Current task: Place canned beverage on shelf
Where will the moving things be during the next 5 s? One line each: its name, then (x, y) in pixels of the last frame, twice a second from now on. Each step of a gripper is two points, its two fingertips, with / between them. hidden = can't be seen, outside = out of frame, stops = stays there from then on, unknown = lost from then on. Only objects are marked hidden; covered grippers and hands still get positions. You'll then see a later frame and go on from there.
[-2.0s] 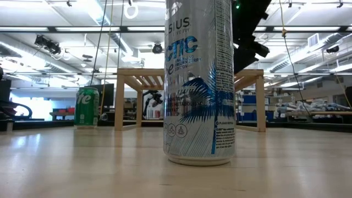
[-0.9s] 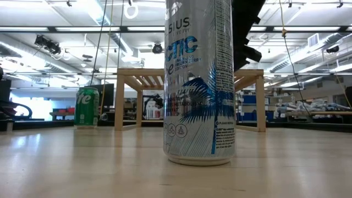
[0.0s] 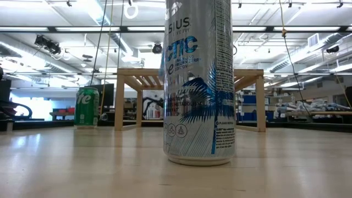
blue and silver Red Bull can: (173, 53) (163, 32) (158, 32) (151, 41) (147, 46) stops
robot's left gripper: outside outside outside (118, 8)/outside (118, 11)/(122, 2) (118, 10)/(122, 2) (117, 11)/(121, 2) (115, 12)/(119, 4) stops
robot's right gripper: (170, 25)/(181, 37) (165, 8)/(172, 19) (161, 6)/(166, 16) (154, 18)/(158, 26) (150, 26)/(154, 34) (146, 27)/(151, 35) (144, 28)/(150, 36) (145, 30)/(151, 37) (144, 29)/(150, 35) (144, 27)/(149, 35) (143, 25)/(149, 33)

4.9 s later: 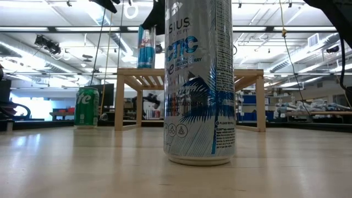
blue and silver Red Bull can: (146, 47) (147, 48) (147, 48) (147, 48) (148, 48) (148, 49) (150, 52) (152, 54) (153, 56) stops
robot's left gripper: (116, 12)/(119, 4) (116, 11)/(117, 0) (118, 15)/(118, 6) (135, 29)/(133, 21) (145, 41)/(143, 35) (151, 43)/(151, 38) (151, 51)/(153, 47) (154, 53)/(157, 50) (155, 54)/(159, 51) (154, 55)/(158, 52) (156, 52)/(160, 49)
robot's right gripper: (143, 25)/(149, 34) (143, 24)/(150, 32) (143, 20)/(150, 28) outside outside outside stops

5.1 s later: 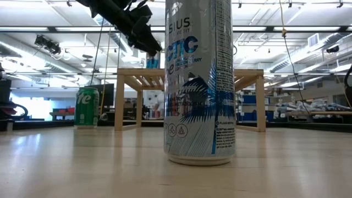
robot's left gripper: (156, 52)/(160, 49) (150, 28)/(151, 20) (139, 11)/outside (120, 21)/(115, 1) (119, 22)/(116, 1) (118, 23)/(118, 2) (117, 24)/(119, 3) stops

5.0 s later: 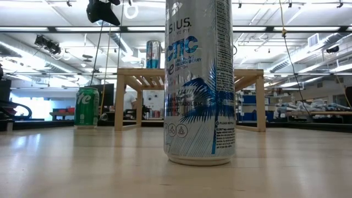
blue and silver Red Bull can: hidden hidden hidden (251, 8) (226, 10) (194, 12) (175, 11) (170, 6) (165, 3) (160, 2) (159, 11)
robot's left gripper: (119, 25)/(118, 5) (122, 22)/(122, 2) (122, 22)/(122, 2) (123, 21)/(120, 1) (133, 2)/outside (151, 21)/outside (172, 13)/outside (178, 5)/outside (179, 0)/outside outside (176, 9)/outside

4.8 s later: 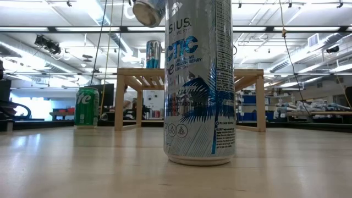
blue and silver Red Bull can: (157, 3) (163, 24) (158, 29) (156, 34) (153, 39) (151, 45) stops
robot's left gripper: (177, 2)/outside (173, 25)/(174, 14) (161, 33)/(170, 28) (148, 28)/(160, 26) (147, 39)/(160, 38) (146, 47)/(160, 46) (142, 50)/(156, 50) (142, 53)/(159, 52) (147, 45)/(163, 44) (141, 23)/(157, 22) outside

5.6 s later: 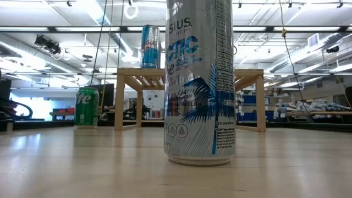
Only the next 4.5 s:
silver Celsius Arctic Vibe can: (199, 77) (199, 77) (199, 77) (199, 77) (199, 77) (198, 76) (197, 76) (195, 67) (190, 46) (186, 25)
robot's right gripper: outside outside outside outside outside outside outside/(209, 37) (172, 10)/(205, 43) (175, 7)/(197, 35) outside/(187, 3)

